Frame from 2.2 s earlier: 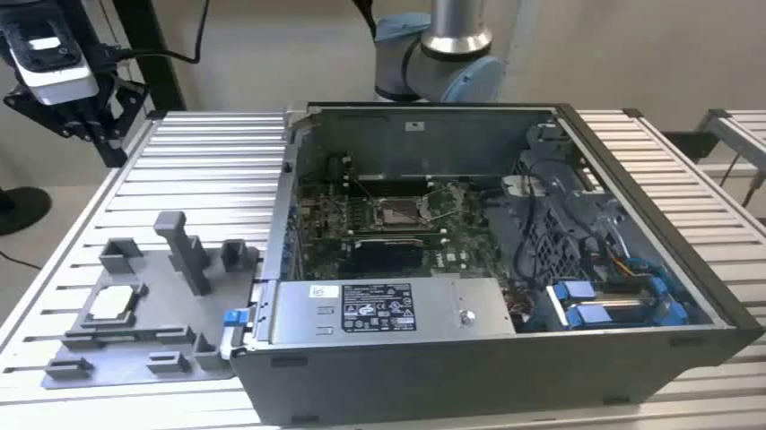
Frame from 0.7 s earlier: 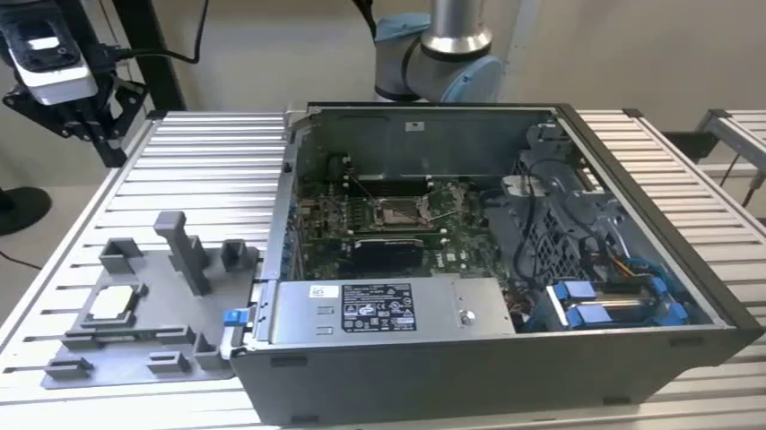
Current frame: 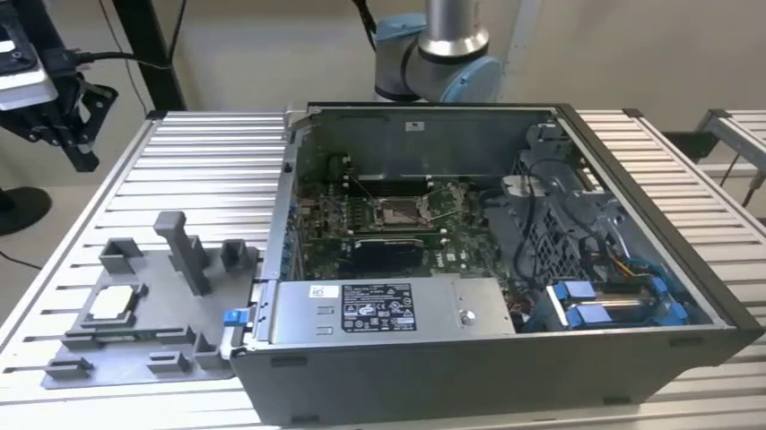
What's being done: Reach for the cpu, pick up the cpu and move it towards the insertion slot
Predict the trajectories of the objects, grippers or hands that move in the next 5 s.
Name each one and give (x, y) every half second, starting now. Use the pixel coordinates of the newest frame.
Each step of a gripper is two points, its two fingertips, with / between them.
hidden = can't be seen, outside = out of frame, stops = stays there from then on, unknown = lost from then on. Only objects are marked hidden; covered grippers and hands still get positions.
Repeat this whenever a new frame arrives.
gripper: (98, 165)/(98, 165) (84, 178)/(84, 178) (78, 188)/(78, 188) (78, 188)/(78, 188) (114, 177)/(28, 180) (114, 177)/(27, 180) (114, 177)/(27, 180) (114, 177)/(27, 180) (115, 180)/(30, 183) (118, 187)/(34, 189) (121, 194)/(39, 195)

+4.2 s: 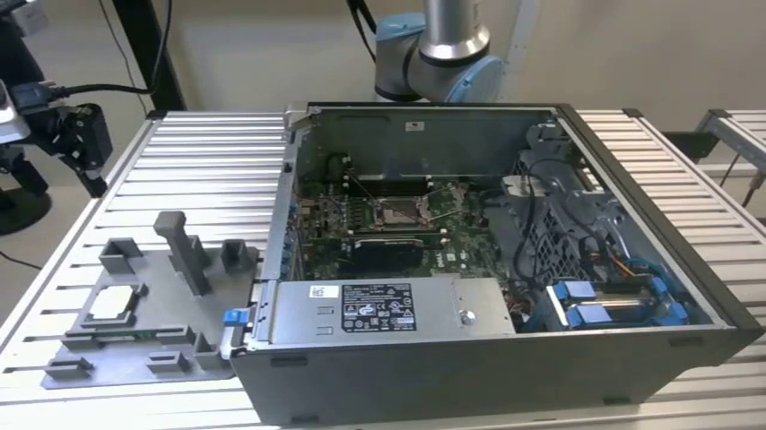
gripper: (117, 183)/(32, 185) (119, 190)/(36, 191) (122, 196)/(41, 198) (125, 202)/(45, 203) (127, 208)/(49, 209) (129, 213)/(51, 214) (131, 218)/(55, 219) (134, 223)/(59, 224) stops

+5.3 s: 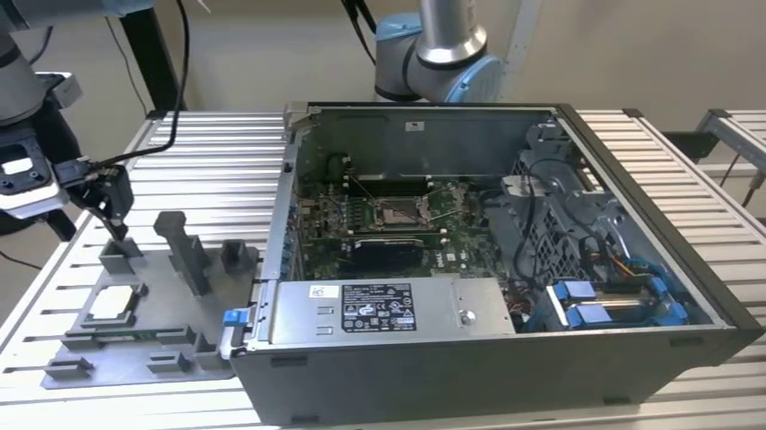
gripper: (137, 228)/(63, 230) (140, 233)/(66, 234) (142, 237)/(70, 239) (145, 242)/(73, 243) (147, 246)/(76, 247) (149, 250)/(79, 251) (149, 254)/(79, 256) stops

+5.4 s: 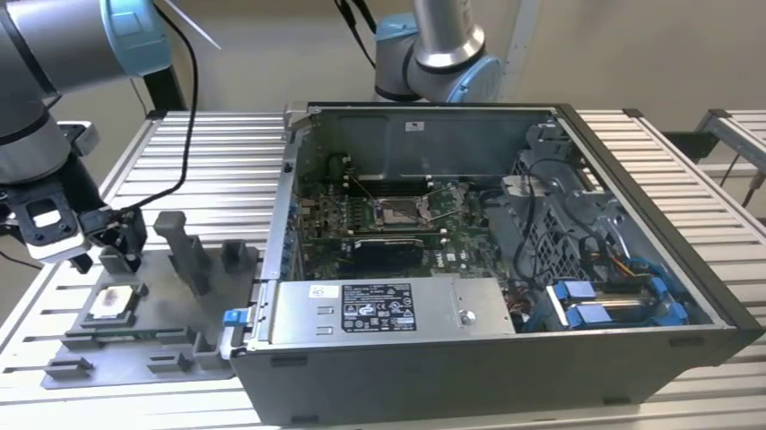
gripper: (150, 261)/(81, 263) (150, 264)/(81, 265) (149, 268)/(80, 270) (148, 273)/(79, 275) (148, 278)/(79, 280) (148, 283)/(79, 285) (147, 288)/(78, 290) (148, 291)/(79, 293) stops

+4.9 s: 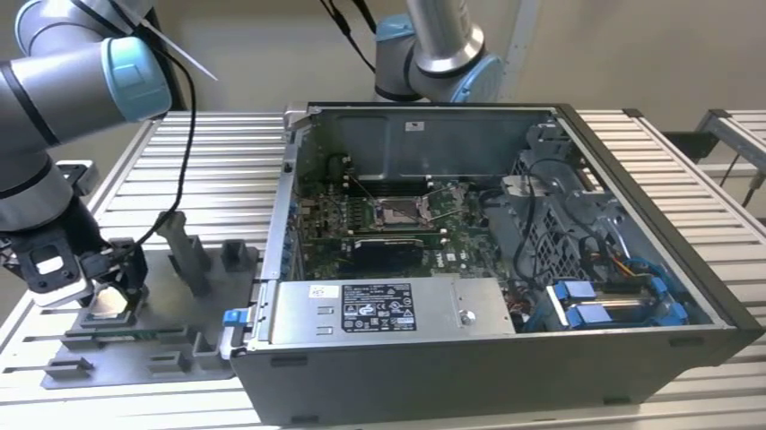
gripper: (150, 294)/(82, 296) (150, 294)/(82, 297) (150, 294)/(82, 297) (150, 295)/(82, 298) (151, 295)/(82, 298) (151, 295)/(83, 298) (151, 295)/(83, 298) (151, 295)/(83, 299) (122, 302)/(122, 302) stops

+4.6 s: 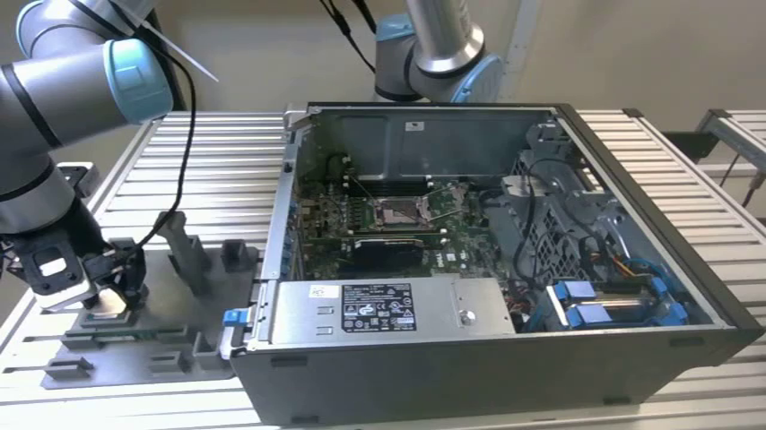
silver square CPU: (111, 302) (111, 302) (110, 301) (108, 299) (106, 297) (103, 294) (99, 289) (95, 284) (90, 281) (85, 276) (81, 270)
gripper: (122, 302)/(122, 302) (121, 302)/(121, 302) (121, 301)/(121, 301) (120, 300)/(120, 300) (118, 298)/(118, 298) (115, 294)/(115, 294) (111, 288)/(111, 288) (107, 283)/(107, 283) (104, 279)/(104, 279) (100, 274)/(100, 274) (96, 269)/(96, 269)

